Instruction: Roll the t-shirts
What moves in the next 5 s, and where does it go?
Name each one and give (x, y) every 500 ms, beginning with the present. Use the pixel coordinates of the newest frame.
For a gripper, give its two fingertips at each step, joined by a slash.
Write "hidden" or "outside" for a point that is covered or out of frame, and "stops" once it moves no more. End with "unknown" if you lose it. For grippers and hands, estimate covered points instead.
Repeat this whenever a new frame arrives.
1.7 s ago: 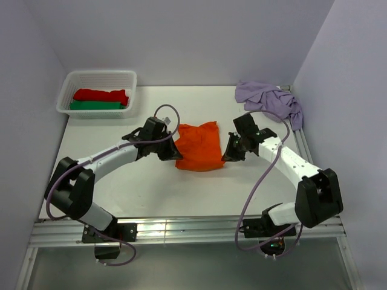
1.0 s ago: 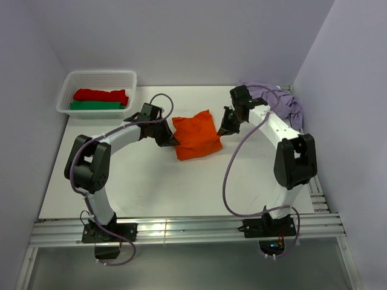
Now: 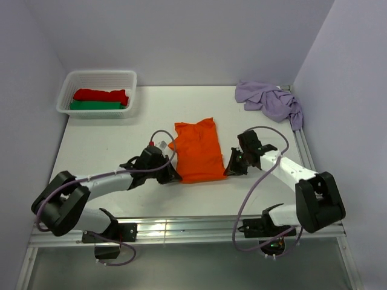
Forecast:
orange t-shirt: (198, 152) (197, 156) (196, 157) (196, 152) (195, 146) (194, 141) (196, 143) (196, 143) (196, 143) (190, 147) (180, 157)
robot's left gripper: (181, 178)/(181, 178) (182, 184)/(182, 184) (182, 176)/(182, 176) (176, 156)/(176, 156) (173, 149)/(173, 149) (174, 139)/(174, 139) (170, 124)/(181, 116) (159, 143)/(171, 135) (150, 144)/(160, 134) (146, 144)/(155, 134) (135, 151)/(144, 139)
robot's right gripper: (225, 174)/(225, 174) (228, 176)/(228, 176) (226, 161)/(226, 161) (218, 141)/(218, 141) (211, 134)/(211, 134) (214, 135)/(214, 135) (219, 132)/(228, 136) (194, 149)/(207, 142) (190, 162)/(198, 148) (188, 160)/(195, 149) (165, 171)/(169, 169)

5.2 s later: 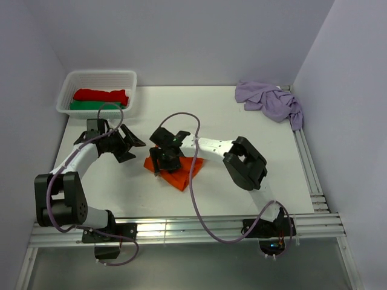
robot's left gripper: (135, 155)/(145, 144) (139, 158)/(147, 148) (160, 161)/(167, 154) (163, 154)/(171, 146) (163, 145)/(171, 138) (168, 162)/(174, 154) (169, 143)/(176, 136) (153, 147)/(161, 138) (148, 168)/(156, 156) (144, 171)/(152, 158) (142, 172)/(151, 158)
robot's right gripper: (156, 175)/(169, 173) (168, 161)/(168, 161) (180, 164)/(180, 164) (192, 160)/(192, 160) (182, 156)/(182, 156) (177, 181)/(177, 181) (182, 181)/(182, 181) (173, 165)/(183, 159) (169, 179)/(179, 165) (166, 180)/(175, 166) (169, 174)/(170, 173)

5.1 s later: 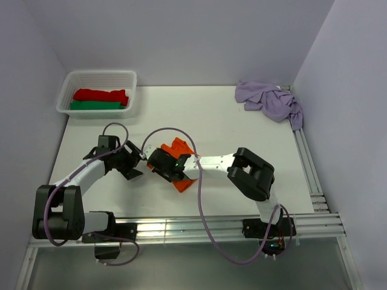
orange t-shirt: (177, 164) (173, 167) (175, 168) (177, 169) (181, 166) (186, 163) stops
robot's left gripper: (142, 172)/(151, 159) (142, 170)/(152, 157) (149, 161)/(156, 153) (150, 160)/(157, 153) (142, 163)/(152, 152) (150, 164)/(159, 155) (160, 162)/(168, 155) (164, 156)/(171, 150) (169, 154)/(173, 150) (169, 153)/(171, 151) (168, 153)/(170, 152)
robot's right gripper: (169, 173)/(169, 173) (161, 176)/(162, 176) (163, 176)/(164, 175) (163, 176)/(164, 175) (169, 172)/(169, 172) (175, 168)/(175, 168) (175, 168)/(176, 168) (175, 167)/(176, 168) (175, 167)/(176, 168) (174, 162)/(179, 165) (175, 158)/(188, 153)

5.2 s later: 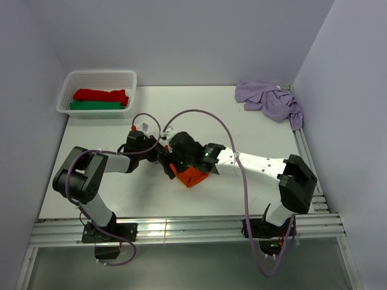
robot's left gripper: (168, 153)/(170, 152) (168, 155)/(170, 153) (168, 156)/(170, 154) (168, 156)/(170, 155) (167, 158)/(173, 153) (163, 155)/(171, 150) (166, 157)/(173, 152) (171, 154)/(180, 149) (177, 153)/(179, 151) stops
robot's right gripper: (166, 171)/(179, 160) (165, 181)/(176, 168) (172, 173)/(178, 166) (177, 170)/(177, 170) (184, 172)/(184, 172) (185, 169)/(185, 169) (187, 168)/(187, 168) (187, 168)/(187, 168) (187, 168)/(187, 168) (187, 165)/(191, 168) (189, 159)/(202, 156)

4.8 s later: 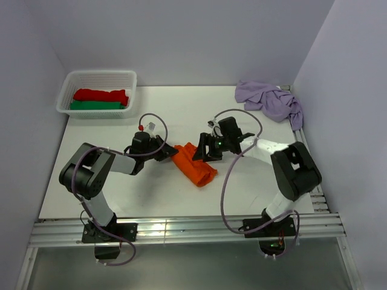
orange t-shirt: (195, 164) (195, 164) (195, 164) (195, 164) (195, 164) (195, 163) (197, 162) (198, 163) (194, 163) (191, 167) (186, 174)
robot's left gripper: (177, 151)/(177, 151) (177, 151)/(177, 151) (176, 152)/(177, 152) (177, 152)/(177, 152) (178, 152)/(178, 152) (178, 152)/(178, 152) (177, 153)/(179, 152) (175, 151)/(183, 146) (176, 152)/(185, 147) (152, 135)/(163, 128) (161, 152)/(170, 147)
robot's right gripper: (192, 159)/(202, 160) (174, 171)/(189, 160) (176, 181)/(186, 169) (182, 177)/(190, 167) (183, 174)/(190, 165) (189, 168)/(192, 165) (190, 168)/(191, 167) (193, 166)/(195, 166) (187, 165)/(189, 166) (191, 169)/(193, 168) (186, 180)/(188, 178)

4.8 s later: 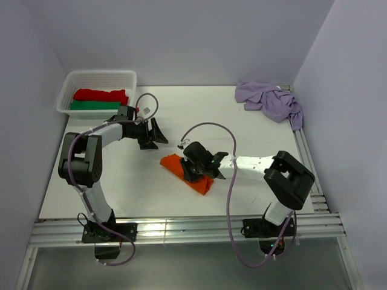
orange t-shirt: (187, 174) (185, 175) (185, 177) (186, 178) (189, 181) (192, 184) (193, 187) (190, 191) (185, 193) (181, 195) (177, 196)
robot's left gripper: (158, 147)/(168, 142) (171, 161)/(181, 158) (176, 160)/(183, 159) (183, 163)/(183, 163) (183, 162)/(183, 162) (182, 163)/(182, 163) (182, 165)/(182, 165) (181, 167)/(181, 167) (170, 166)/(172, 166) (147, 146)/(159, 141) (144, 182)/(159, 172)
robot's right gripper: (186, 178)/(188, 177) (185, 182)/(188, 180) (186, 183)/(188, 182) (187, 184)/(189, 183) (187, 188)/(190, 187) (191, 193)/(194, 192) (192, 196)/(194, 195) (190, 201)/(192, 199) (179, 203)/(181, 202) stops

